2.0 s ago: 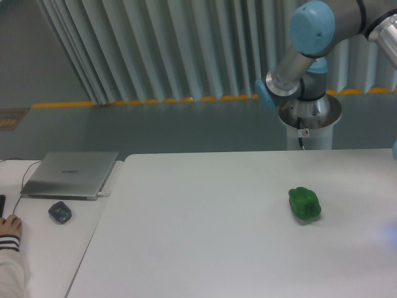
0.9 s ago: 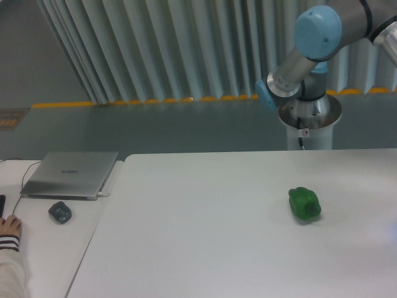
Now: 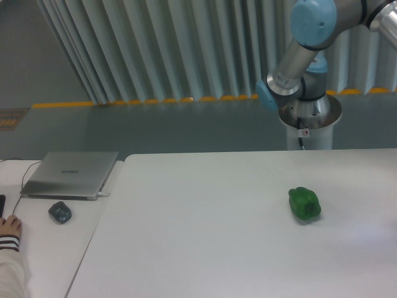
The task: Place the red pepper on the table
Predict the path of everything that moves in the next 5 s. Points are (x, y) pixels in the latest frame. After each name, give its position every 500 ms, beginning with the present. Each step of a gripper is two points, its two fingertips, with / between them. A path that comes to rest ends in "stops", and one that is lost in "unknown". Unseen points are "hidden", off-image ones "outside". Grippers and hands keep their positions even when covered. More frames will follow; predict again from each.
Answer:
red pepper: hidden hidden hidden hidden (382, 219) (370, 227) (362, 228) (353, 233) (353, 236) stops
gripper: outside outside outside outside (387, 225)/(376, 207) (377, 233)/(364, 217) (366, 234)/(354, 218) (363, 236)/(350, 218) (364, 239)/(346, 213) (364, 239)/(345, 214) (364, 240)/(343, 215)

